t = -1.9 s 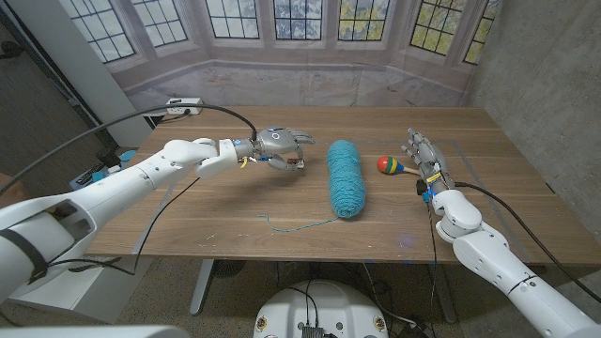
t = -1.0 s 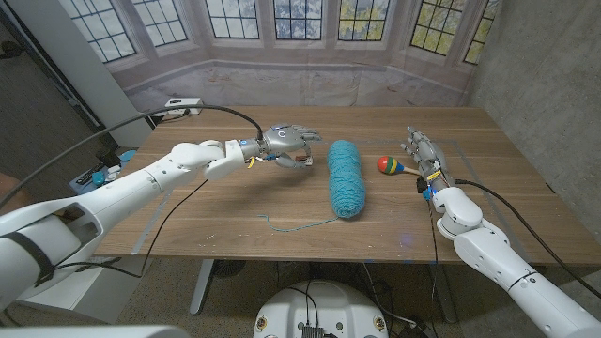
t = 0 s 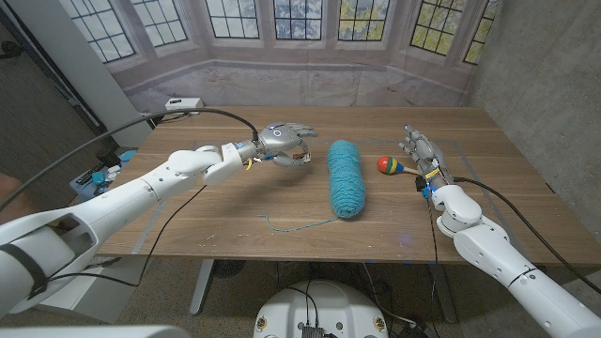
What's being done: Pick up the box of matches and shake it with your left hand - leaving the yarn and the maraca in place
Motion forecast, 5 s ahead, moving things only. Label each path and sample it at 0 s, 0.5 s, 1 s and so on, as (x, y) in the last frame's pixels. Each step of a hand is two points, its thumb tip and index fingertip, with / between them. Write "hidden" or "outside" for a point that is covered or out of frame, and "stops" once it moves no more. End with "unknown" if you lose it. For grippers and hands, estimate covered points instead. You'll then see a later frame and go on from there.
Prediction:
small box of matches: (302, 158) (301, 160) (308, 164) (316, 169) (320, 168) (316, 159) (308, 148) (299, 137) (289, 126) (282, 118) (285, 117)
left robot hand: (304, 161)/(307, 154) (303, 163)/(306, 156) (310, 168)/(313, 161) (318, 173)/(321, 165) (321, 172)/(324, 164) (318, 163)/(320, 155) (310, 152)/(313, 144) (301, 141)/(304, 133) (291, 130)/(294, 122) (284, 122)/(286, 114) (287, 121)/(289, 114)

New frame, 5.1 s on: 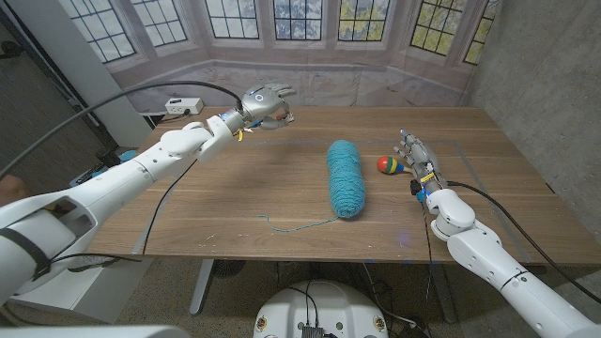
small box of matches: (285, 117) (294, 123) (300, 134) (307, 145) (313, 157) (317, 167) (316, 168) (311, 160) (305, 150) (296, 143) (283, 129)
left robot hand: (287, 121)/(289, 114) (296, 127)/(299, 119) (302, 137)/(305, 130) (309, 147)/(312, 141) (315, 160)/(318, 153) (319, 170)/(322, 163) (318, 172)/(321, 164) (313, 162)/(316, 156) (307, 154)/(310, 146) (297, 146)/(300, 139) (286, 132)/(288, 126)

